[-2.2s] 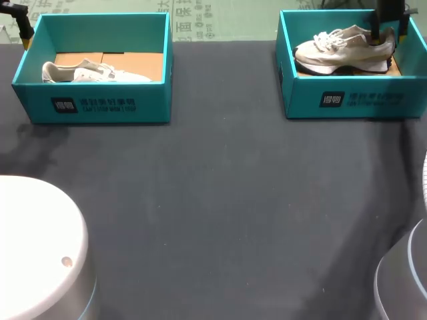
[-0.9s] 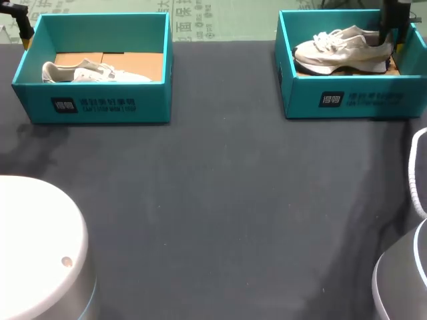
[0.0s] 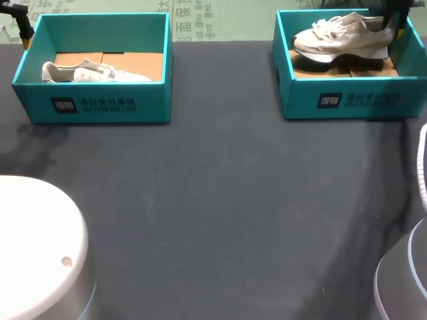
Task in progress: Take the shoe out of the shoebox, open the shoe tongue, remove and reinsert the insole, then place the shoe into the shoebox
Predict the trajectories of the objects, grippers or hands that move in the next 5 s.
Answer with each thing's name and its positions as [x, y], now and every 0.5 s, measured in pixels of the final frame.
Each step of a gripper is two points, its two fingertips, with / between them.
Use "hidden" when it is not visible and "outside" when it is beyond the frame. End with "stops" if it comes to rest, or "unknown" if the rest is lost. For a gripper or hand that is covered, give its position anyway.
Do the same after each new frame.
beige and white sneaker: [343, 39] [346, 9] [328, 9] [312, 19] [296, 51] [269, 90] [237, 125] [212, 151] [206, 172] [207, 189] [210, 195]
black insole: hidden hidden hidden hidden hidden hidden [243, 124] [217, 150] [210, 170] [212, 187] [214, 194]
robot's right gripper: [392, 35]/[399, 35] [399, 10]/[406, 9] outside [374, 6]/[382, 4] [360, 44]/[368, 43] [340, 84]/[349, 83] [305, 117]/[314, 116] [278, 142]/[287, 142] [270, 161]/[278, 161] [270, 182]/[278, 181] [272, 192]/[279, 192]

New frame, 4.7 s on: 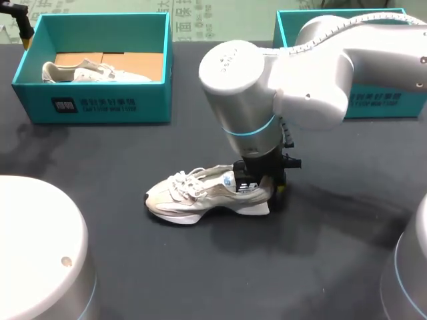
robot's right gripper: [271, 187]/[279, 187] [272, 192]/[279, 192] [255, 175]/[287, 179] [264, 144]/[303, 141] [274, 150]/[304, 135] [301, 163]/[316, 139] [316, 183]/[318, 152] [316, 190]/[313, 157] [316, 201]/[316, 171] [314, 203]/[313, 173] [317, 208]/[317, 179]

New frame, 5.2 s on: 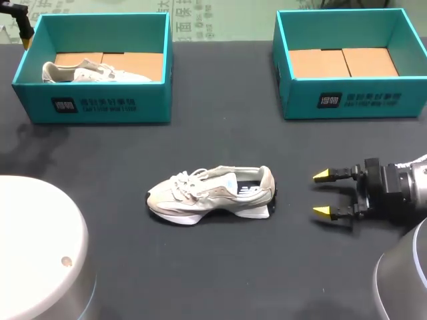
robot's left gripper: [25, 45]/outside [25, 45]/outside [25, 45]/outside [25, 45]/outside [25, 45]/outside [25, 45]/outside [25, 45]/outside [25, 45]/outside [25, 45]/outside [25, 45]/outside [35, 51]/outside
robot's right gripper: [315, 210]/[315, 181] [303, 208]/[302, 180] [286, 206]/[285, 177] [272, 206]/[271, 177] [264, 208]/[263, 178] [258, 207]/[256, 177] [251, 209]/[248, 179] [248, 209]/[245, 182] stops

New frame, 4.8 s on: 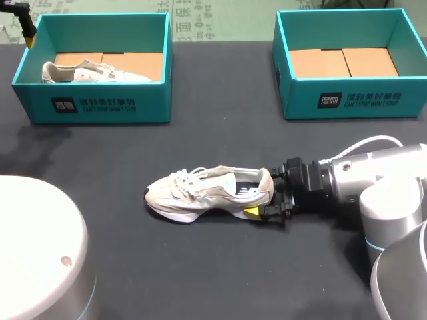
robot's left gripper: [28, 44]/outside [47, 69]/[5, 75] [63, 78]/[28, 96] [73, 90]/[56, 117] [106, 127]/[112, 156] [110, 132]/[136, 153] [146, 156]/[185, 164] [160, 163]/[199, 170] [189, 166]/[223, 172] [209, 172]/[234, 177] [217, 178]/[238, 183]

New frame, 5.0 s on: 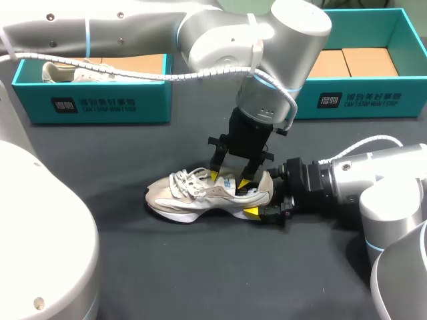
robot's left gripper: [217, 178]/[238, 183] [215, 182]/[233, 188] [211, 182]/[225, 188] [206, 179]/[216, 182] [201, 176]/[202, 176] [159, 176]/[160, 176] [149, 186]/[153, 187] [131, 189]/[146, 192] [145, 159]/[161, 163] [187, 148]/[190, 149] [211, 146]/[211, 146]

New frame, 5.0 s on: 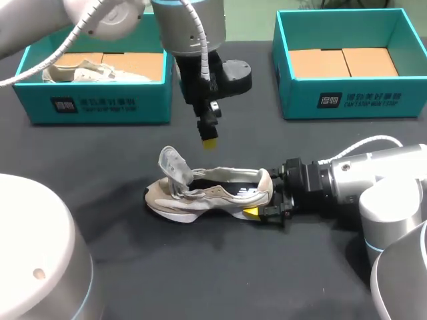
robot's left gripper: [211, 146]/[211, 146] [224, 150]/[224, 150] [224, 163]/[224, 163] [240, 174]/[240, 174] [237, 190]/[237, 190] [226, 195]/[226, 195] [219, 202]/[218, 202] [218, 198]/[217, 207] [219, 195]/[218, 203] [219, 194]/[219, 195] [214, 185]/[214, 186]

